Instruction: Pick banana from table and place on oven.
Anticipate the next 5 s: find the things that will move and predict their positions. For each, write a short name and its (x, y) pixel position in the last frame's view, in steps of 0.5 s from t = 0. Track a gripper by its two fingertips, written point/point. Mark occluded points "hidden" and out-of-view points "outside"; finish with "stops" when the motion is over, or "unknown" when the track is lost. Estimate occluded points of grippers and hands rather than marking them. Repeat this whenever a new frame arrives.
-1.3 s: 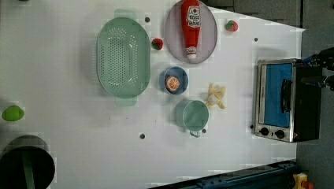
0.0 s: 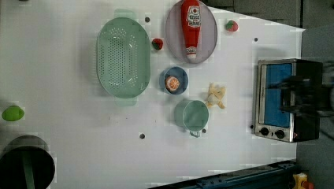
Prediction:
peeled toy banana: (216, 96) (216, 96) (215, 98) (219, 98) (227, 92) (259, 92) hidden hidden (325, 103) (316, 105) (314, 100)
black robot gripper: (267, 87)/(280, 109) (228, 91)/(240, 107) (213, 94)/(224, 109) (209, 98)/(219, 109) (217, 94)/(225, 101) (249, 94)/(255, 99) outside outside (311, 109)/(315, 111) (313, 100)/(320, 107) (318, 88)/(328, 101)

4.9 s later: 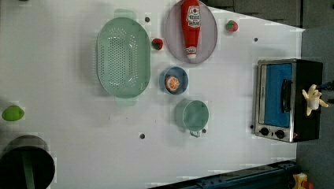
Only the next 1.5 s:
black robot gripper: (318, 88)/(328, 101) outside (307, 79)/(321, 102) (302, 87)/(312, 109)

